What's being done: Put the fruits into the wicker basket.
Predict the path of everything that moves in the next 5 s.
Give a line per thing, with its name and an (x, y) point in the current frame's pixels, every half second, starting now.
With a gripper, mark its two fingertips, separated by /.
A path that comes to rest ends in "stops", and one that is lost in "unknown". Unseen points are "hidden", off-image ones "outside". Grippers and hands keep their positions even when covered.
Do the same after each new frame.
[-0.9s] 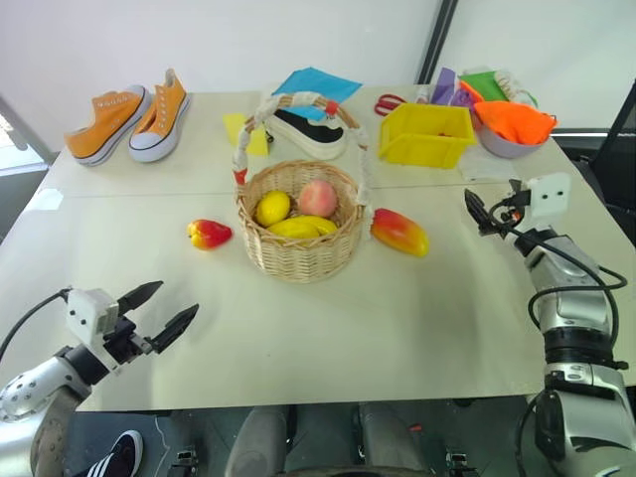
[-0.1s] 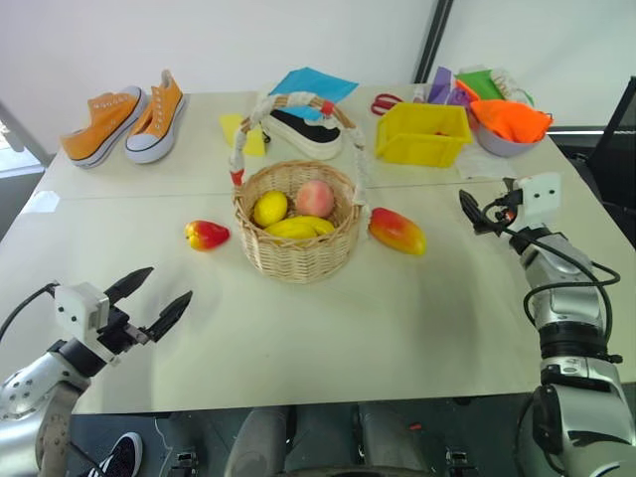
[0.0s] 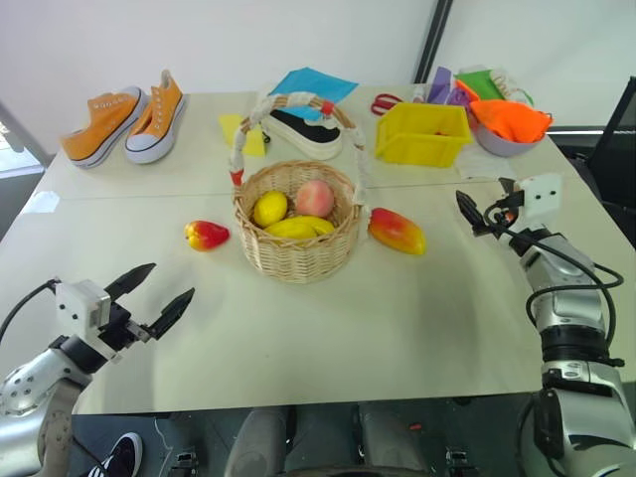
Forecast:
red-yellow mango: (399, 232) (399, 232) (399, 232) (403, 221) (411, 239) (312, 188) (295, 182) (302, 194) (310, 207) stops
left gripper: (156, 263)/(195, 287) (183, 258)/(213, 295) (213, 274)/(237, 319) (216, 273)/(241, 317) (198, 257)/(227, 294) (176, 243)/(212, 272) (180, 240)/(217, 264) (186, 233)/(222, 251) (192, 226)/(228, 237) (191, 228)/(227, 235) (182, 234)/(218, 237)
right gripper: (456, 191)/(499, 178) (414, 234)/(441, 204) (389, 238)/(414, 209) (393, 235)/(414, 210) (401, 265)/(417, 230) (303, 214)/(319, 181) (298, 214)/(314, 179) (326, 241)/(341, 197) (354, 269)/(368, 215) (358, 270)/(372, 215) (359, 261)/(373, 207)

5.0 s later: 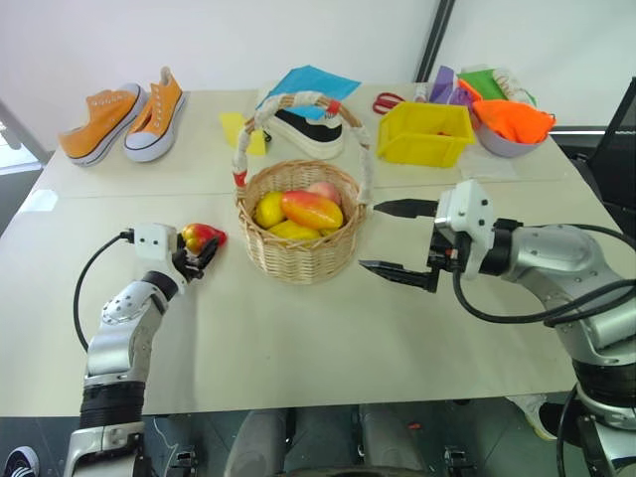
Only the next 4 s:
red-yellow mango: (311, 210) (311, 210) (311, 210) (311, 210) (311, 210) (321, 209) (455, 193) (533, 193) (541, 200)
small red wax apple: (203, 238) (251, 210) (283, 199) (262, 214) (262, 216) (279, 220) (410, 195) (488, 184) (501, 183)
wicker basket: (299, 211) (299, 211) (299, 211) (299, 211) (299, 211) (312, 211) (452, 193) (531, 191) (534, 198)
yellow lemon: (270, 208) hidden (270, 208) (270, 208) (273, 207) (282, 208) (417, 186) (491, 178) hidden
pink peach: (321, 199) (321, 199) (321, 199) (321, 199) (321, 199) (326, 197) (467, 182) (549, 185) (556, 197)
yellow bananas: (299, 229) (299, 229) (299, 229) (299, 229) (302, 230) (320, 232) (448, 214) (518, 208) hidden
left gripper: (182, 234)/(218, 237) (232, 199)/(267, 215) (263, 187)/(297, 208) (235, 207)/(266, 237) (181, 242)/(208, 274) (181, 251)/(209, 284) (255, 223)/(279, 258) (289, 214)/(309, 249) (281, 221)/(302, 253)
right gripper: (359, 261)/(373, 207) (369, 251)/(386, 199) (370, 234)/(394, 190) (361, 205)/(398, 179) (340, 179)/(381, 159) (357, 164)/(379, 156) (520, 160)/(537, 156) (607, 169)/(624, 165) (605, 185)/(623, 179)

